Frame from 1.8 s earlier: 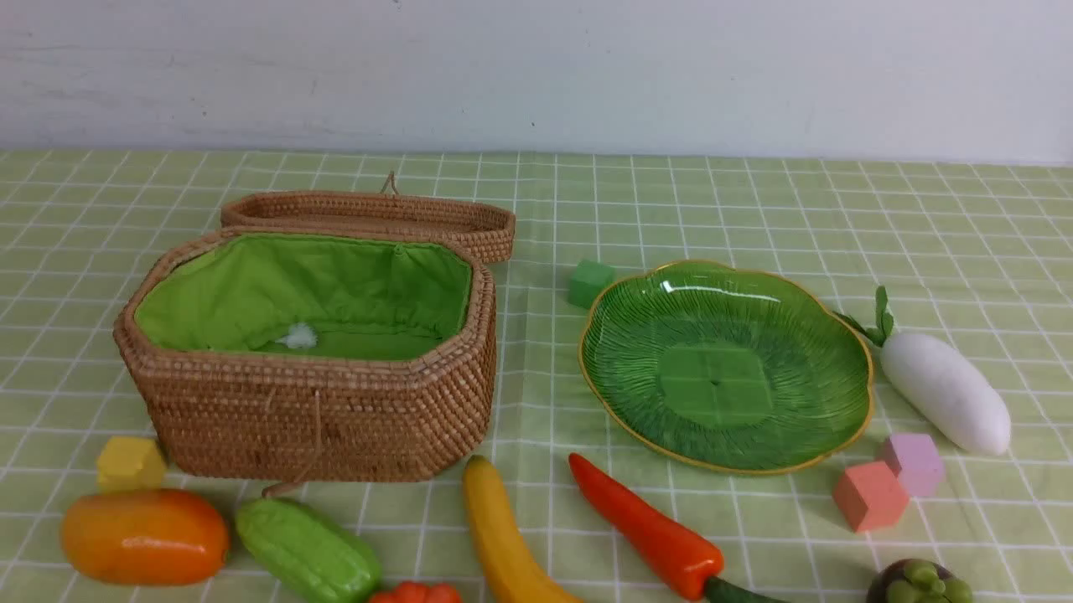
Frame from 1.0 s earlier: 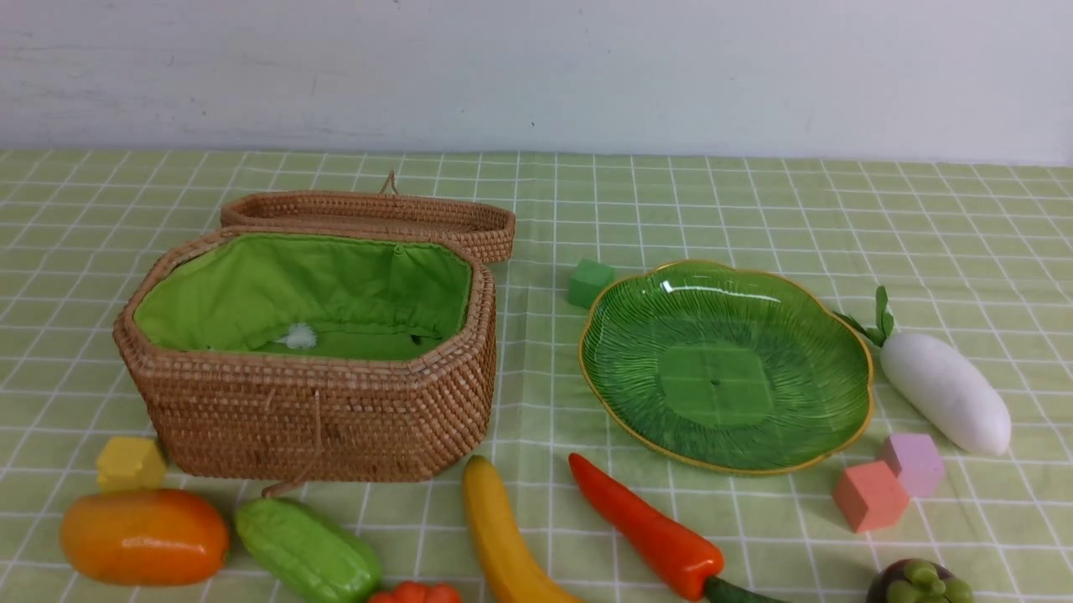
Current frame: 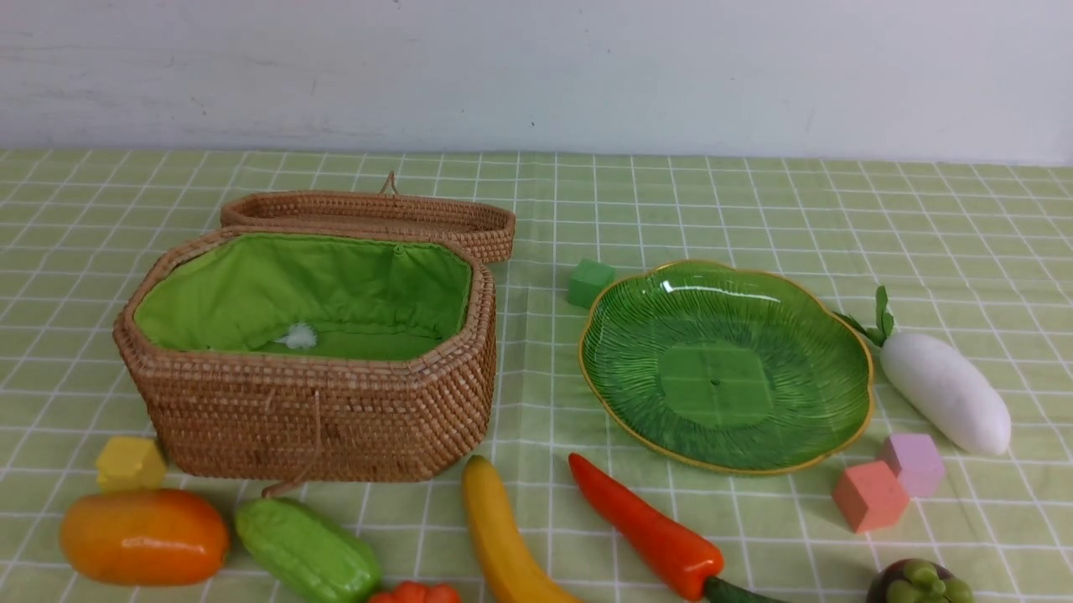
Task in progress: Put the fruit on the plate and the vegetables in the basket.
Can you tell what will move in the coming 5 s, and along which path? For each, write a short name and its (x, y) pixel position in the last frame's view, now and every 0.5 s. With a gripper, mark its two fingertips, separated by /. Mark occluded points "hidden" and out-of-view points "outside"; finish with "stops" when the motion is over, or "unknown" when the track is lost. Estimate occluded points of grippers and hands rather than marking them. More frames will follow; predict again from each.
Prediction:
robot's left gripper: outside outside outside outside outside (147, 508)/(189, 509) (338, 583)/outside (378, 601)/outside outside outside outside

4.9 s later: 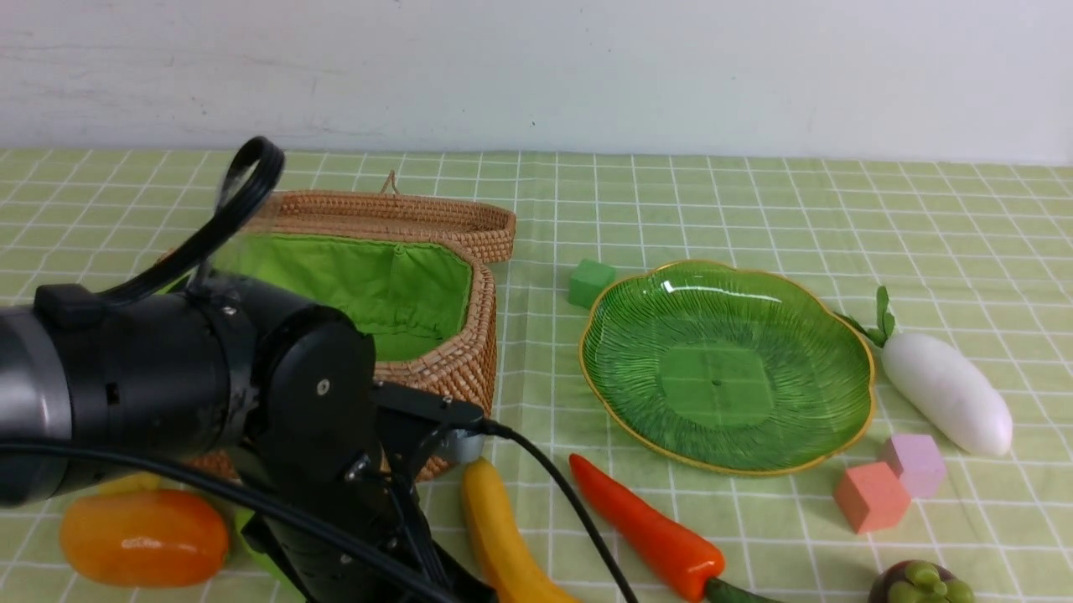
orange toy pumpkin: hidden hidden (321, 417) (288, 303) (350, 358) (336, 353) (315, 355) stops
green toy gourd: (307, 551) (307, 551) (307, 551) (307, 551) (307, 551) (307, 551) (307, 551) (307, 551) (305, 552) (294, 559) (284, 566)
robot's left gripper: outside outside (326, 393)/(331, 394) (282, 237)/(286, 235) (296, 299)/(333, 276) (263, 267)/(344, 230) (211, 517)/(284, 464) (297, 569)/(370, 507) (277, 574)/(349, 513) (256, 595)/(329, 536) outside/(323, 565)

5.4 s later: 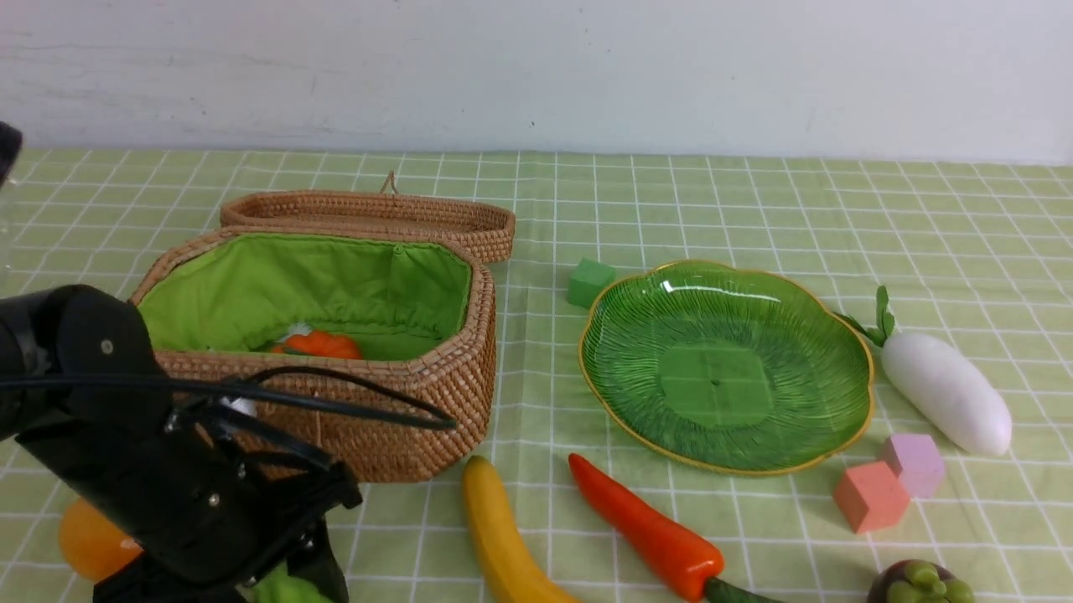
green toy gourd: (278, 573) (308, 518) (350, 258) (359, 315) (386, 348) stops
orange toy mango: (144, 538) (144, 538) (144, 538) (144, 538) (144, 538) (144, 538) (144, 538) (148, 535) (168, 534) (193, 539) (198, 542)
robot's left gripper: outside/(337, 596) (270, 547)/(341, 510) (329, 281)/(372, 225) (346, 346)/(382, 289) (279, 287)/(354, 235) (101, 410)/(123, 507) (82, 481)/(106, 568) (97, 479)/(118, 556) (147, 515)/(163, 586) (164, 525)/(187, 587) (159, 538)/(189, 595)

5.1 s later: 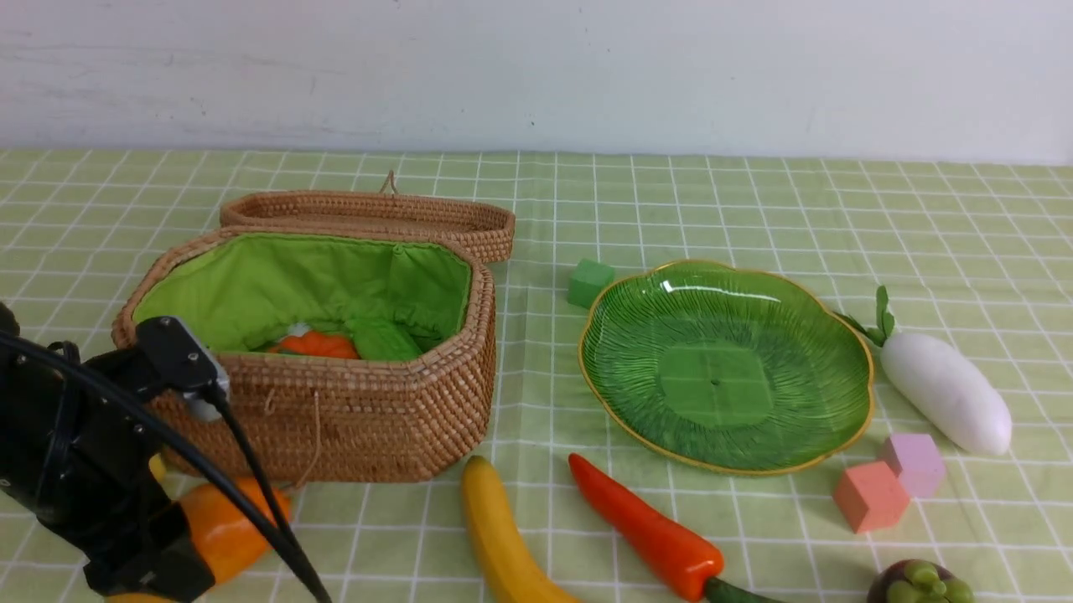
orange toy mango: (199, 543) (440, 396) (660, 270) (691, 309) (688, 347) (727, 368) (779, 381) (760, 378) (751, 356) stops
robot's left gripper: (168, 531)/(199, 588) (414, 524)/(462, 591) (624, 263)/(689, 296) (668, 318)/(722, 346) (663, 335)/(719, 360) (636, 317)/(709, 340) (562, 220)/(631, 238) (357, 473)/(428, 489) (303, 570)/(378, 568) (446, 529)/(507, 504) (481, 540)/(534, 513)

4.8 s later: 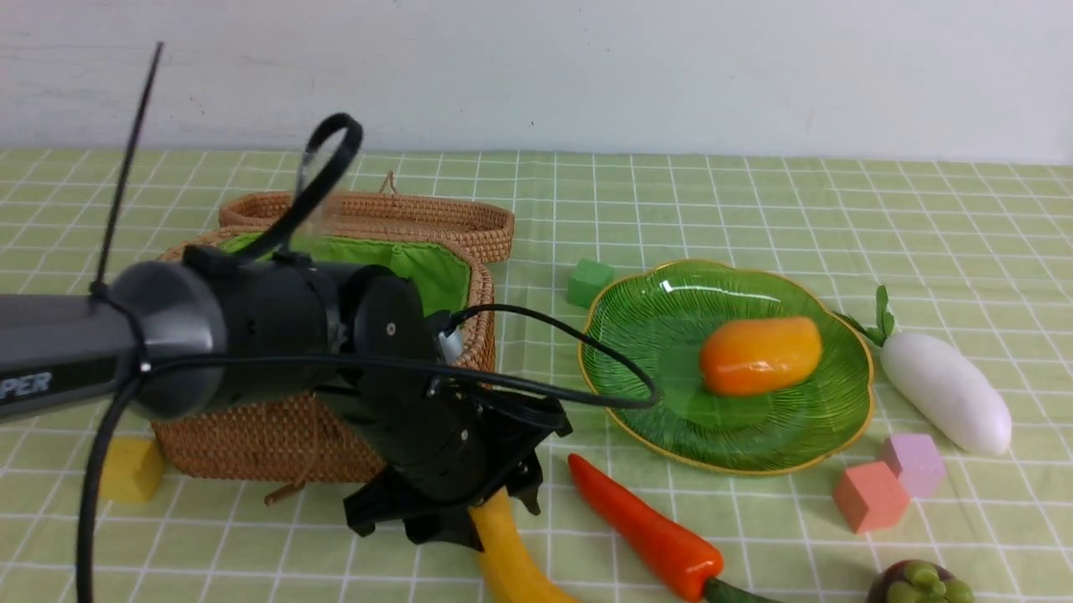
yellow toy banana: (506, 546) (516, 548) (516, 548) (516, 548) (516, 548) (516, 548) (518, 542) (564, 415) (636, 348) (671, 352) (672, 370)
robot's left gripper: (480, 534)/(535, 507) (478, 540)/(532, 514) (434, 478)/(497, 460) (469, 587)/(532, 558) (491, 568)/(556, 537) (490, 579)/(570, 544) (499, 583)/(544, 569) (525, 528)/(576, 534) (640, 281)/(682, 282) (632, 352)/(669, 355) (609, 335)/(688, 339)

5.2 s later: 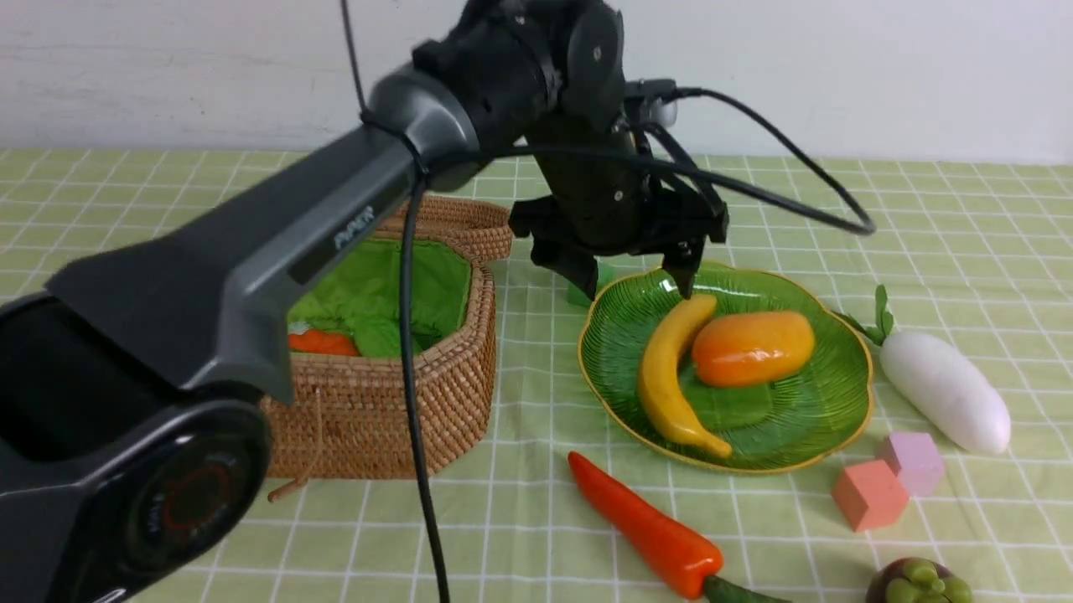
robot's left gripper: (600, 287)/(688, 290) (553, 182)/(619, 183) (113, 413)/(113, 413) outside outside outside outside outside outside outside outside

